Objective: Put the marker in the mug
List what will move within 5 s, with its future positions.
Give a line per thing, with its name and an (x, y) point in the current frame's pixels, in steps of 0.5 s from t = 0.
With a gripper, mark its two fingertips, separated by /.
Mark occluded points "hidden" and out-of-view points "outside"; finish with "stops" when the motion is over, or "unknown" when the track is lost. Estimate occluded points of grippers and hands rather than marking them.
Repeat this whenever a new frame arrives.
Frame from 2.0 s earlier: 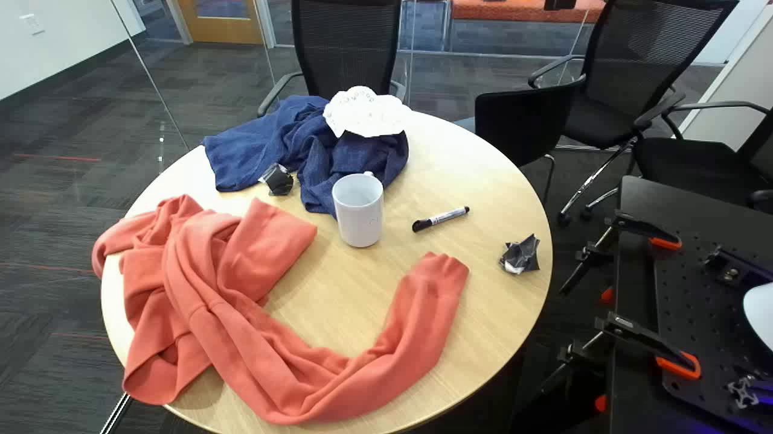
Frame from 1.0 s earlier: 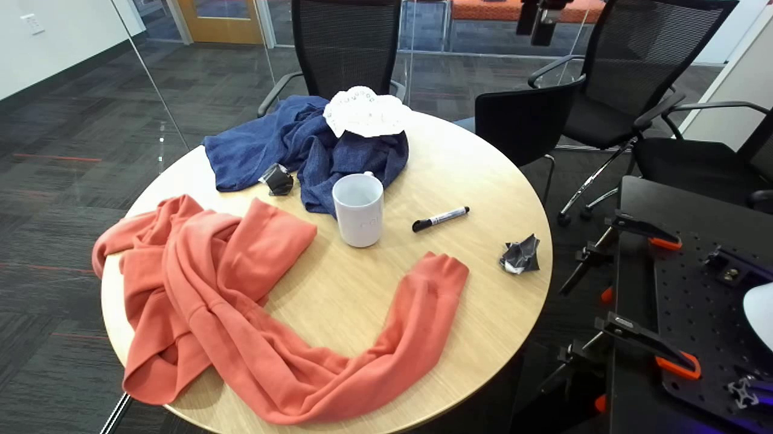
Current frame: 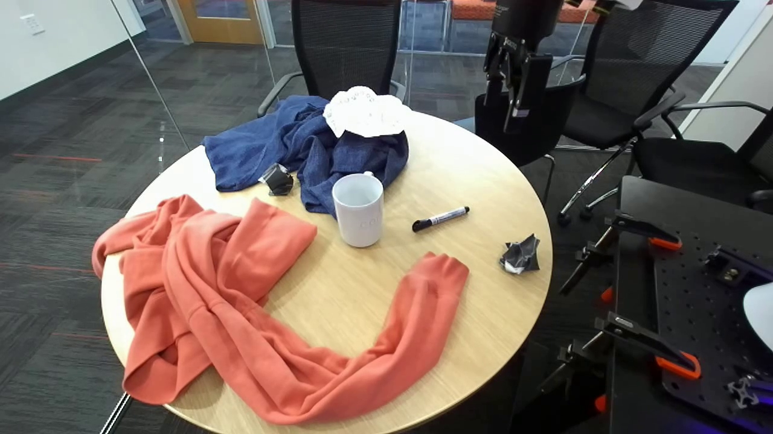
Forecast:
black and white marker: (441, 219) (441, 219) (441, 219) (441, 219) (441, 219) (441, 219) (438, 216) (433, 211) (420, 183) (403, 158) (379, 140)
gripper: (490, 105)/(510, 130) (475, 123)/(501, 148) (445, 147)/(471, 175) (432, 170)/(454, 198) (428, 189)/(449, 216) (427, 199)/(448, 226) (430, 215)/(442, 230) (428, 216)/(432, 222) (410, 182)/(414, 189) (394, 151)/(397, 158) (367, 138)/(370, 145)

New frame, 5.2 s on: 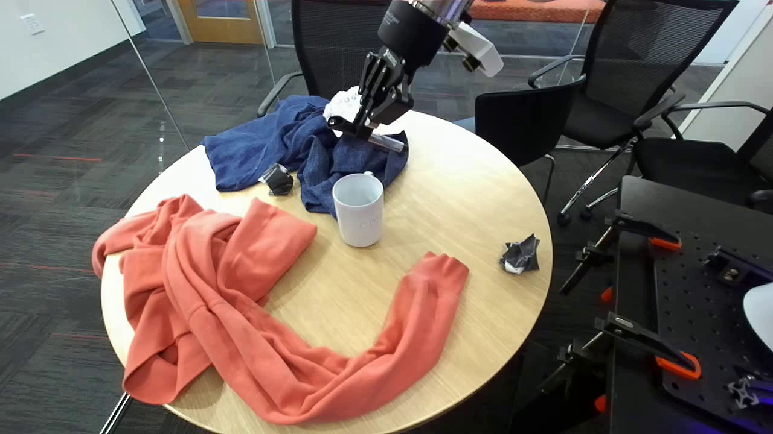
black and white marker: (367, 134) (355, 132) (347, 133) (344, 143) (342, 154) (337, 159) (333, 163) (342, 182) (353, 203) (356, 209) (356, 209)
gripper: (358, 131)/(361, 137) (347, 128)/(350, 134) (339, 128)/(342, 135) (338, 140)/(342, 146) (336, 153)/(339, 159) (331, 161)/(334, 167) (327, 161)/(330, 166) (326, 155)/(332, 165) (328, 142)/(345, 167) (326, 135)/(347, 163) (326, 132)/(349, 163)

